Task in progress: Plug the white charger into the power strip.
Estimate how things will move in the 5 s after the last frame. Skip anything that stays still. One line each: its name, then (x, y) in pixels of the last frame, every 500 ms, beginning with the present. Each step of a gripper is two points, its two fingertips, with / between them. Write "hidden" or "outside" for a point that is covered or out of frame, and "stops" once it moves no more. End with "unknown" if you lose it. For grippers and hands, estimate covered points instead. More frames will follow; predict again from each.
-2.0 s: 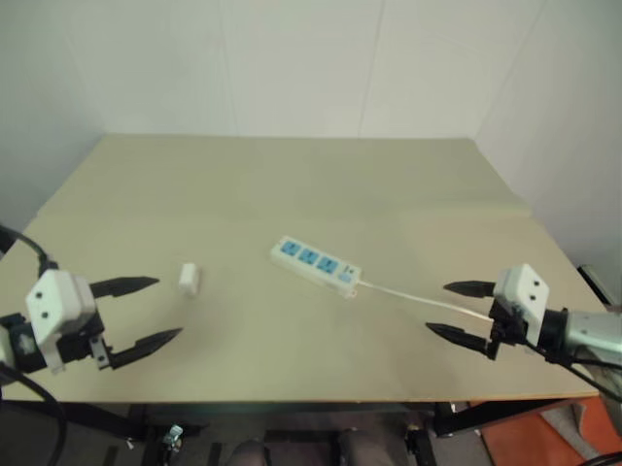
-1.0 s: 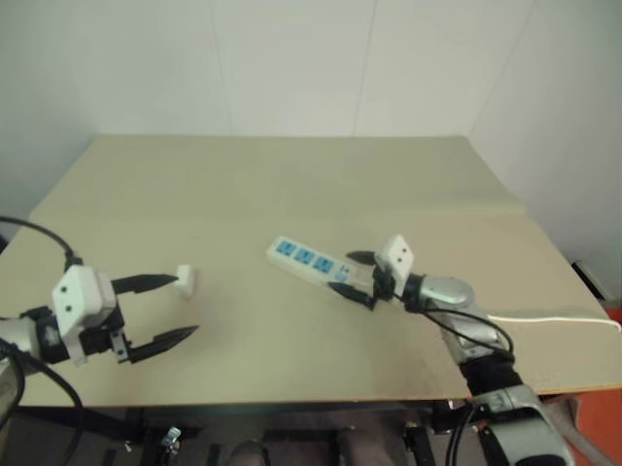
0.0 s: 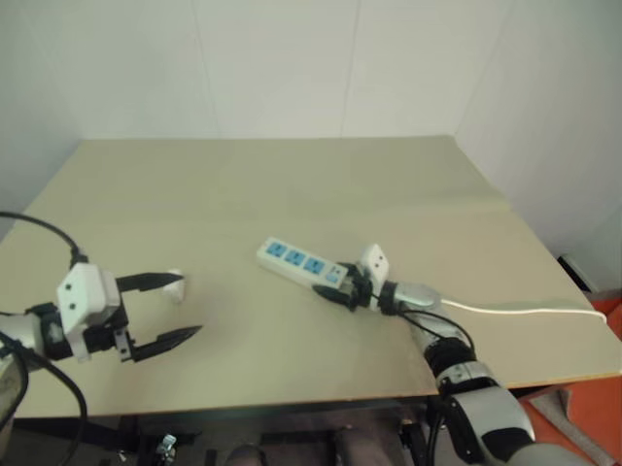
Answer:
white power strip with blue sockets: (302, 266) (283, 310) (278, 312) (276, 313) (277, 312) (278, 311) (278, 309) (279, 307) (280, 306) (282, 304) (283, 318)
white charger: (174, 286) (174, 286) (169, 287) (169, 287) (171, 286) (172, 285) (172, 286) (184, 280) (234, 249) (284, 217) (307, 264)
left gripper: (185, 277)/(203, 325) (155, 240)/(178, 285) (155, 235)/(166, 246) (139, 251)/(169, 255) (133, 265)/(182, 268) (149, 279)/(198, 277) (154, 283)/(192, 282) (173, 279)/(195, 280) (229, 243)/(247, 250) (285, 207)/(300, 220) (309, 255)/(319, 272)
right gripper: (329, 263)/(311, 286) (317, 294)/(305, 329) (312, 296)/(301, 332) (311, 299)/(298, 335) (313, 299)/(298, 335) (314, 300)/(297, 335) (314, 300)/(297, 334) (315, 299)/(297, 332) (316, 298)/(298, 331) (317, 296)/(298, 329) (318, 305)/(303, 341)

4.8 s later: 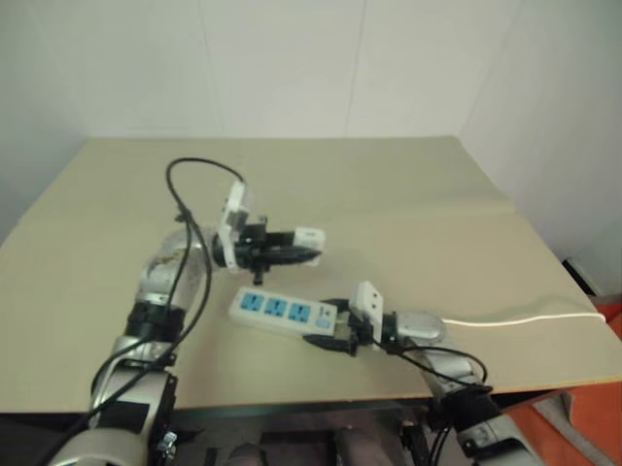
white power strip with blue sockets: (283, 313) (282, 326) (282, 332) (281, 332) (279, 333) (275, 334) (269, 335) (266, 338) (263, 339) stops
white charger: (309, 246) (304, 291) (303, 316) (306, 318) (305, 321) (300, 325) (295, 326) (289, 330) (284, 332) (278, 334) (275, 336)
left gripper: (311, 237)/(322, 252) (307, 282)/(316, 300) (307, 306)/(315, 325) (310, 310)/(318, 328) (310, 312)/(315, 332) (306, 316)/(311, 336) (301, 317)/(305, 337) (295, 321)/(300, 341) (291, 323)/(296, 343) (287, 324)/(292, 345) (284, 326)/(289, 347)
right gripper: (318, 302)/(302, 337) (317, 310)/(304, 348) (317, 314)/(305, 352) (317, 314)/(304, 352) (315, 314)/(302, 353) (311, 315)/(299, 355) (308, 316)/(294, 356) (303, 318)/(291, 358) (299, 318)/(289, 360) stops

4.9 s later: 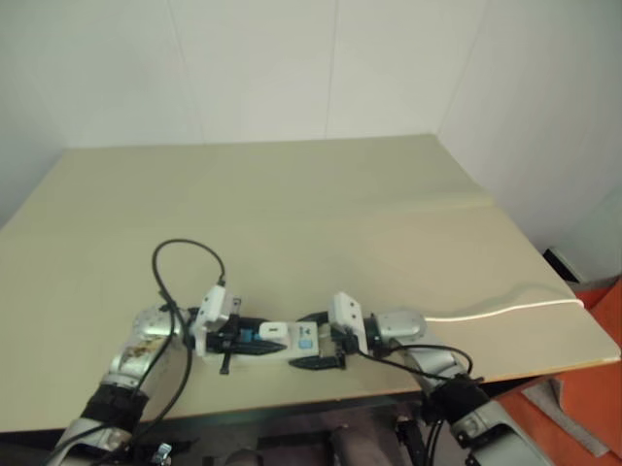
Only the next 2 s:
white power strip with blue sockets: (260, 342) (265, 342) (271, 340) (280, 334) (288, 328)
white charger: (274, 336) (280, 337) (288, 333) (297, 328) (305, 321)
left gripper: (283, 325)/(288, 347) (288, 327)/(293, 348) (277, 318)/(280, 345) (256, 302)/(256, 339) (235, 286)/(232, 333)
right gripper: (295, 320)/(288, 362) (300, 321)/(291, 362) (310, 318)/(302, 358) (324, 313)/(317, 352) (348, 307)/(343, 344)

